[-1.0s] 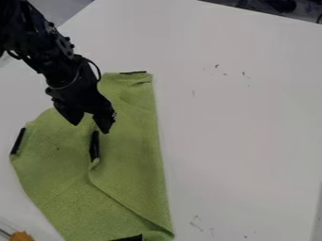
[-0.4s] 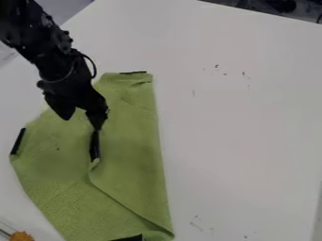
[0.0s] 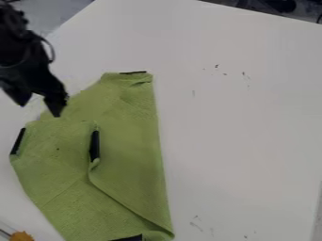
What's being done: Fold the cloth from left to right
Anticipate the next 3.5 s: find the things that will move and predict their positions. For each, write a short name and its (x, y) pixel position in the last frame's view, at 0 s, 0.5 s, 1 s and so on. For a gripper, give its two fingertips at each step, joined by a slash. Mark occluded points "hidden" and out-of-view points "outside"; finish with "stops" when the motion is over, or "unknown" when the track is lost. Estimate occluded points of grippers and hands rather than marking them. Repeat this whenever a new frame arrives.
green cloth: (98, 164) (95, 162) (91, 161) (84, 158) (81, 159) (89, 163) (96, 167) (102, 170)
black robot gripper: (22, 106)/(56, 117) (0, 123)/(27, 131) (0, 134)/(21, 139) (3, 137)/(16, 136) (5, 131)/(15, 128) (40, 137)/(55, 133) (75, 142)/(95, 139) (104, 147)/(126, 143)

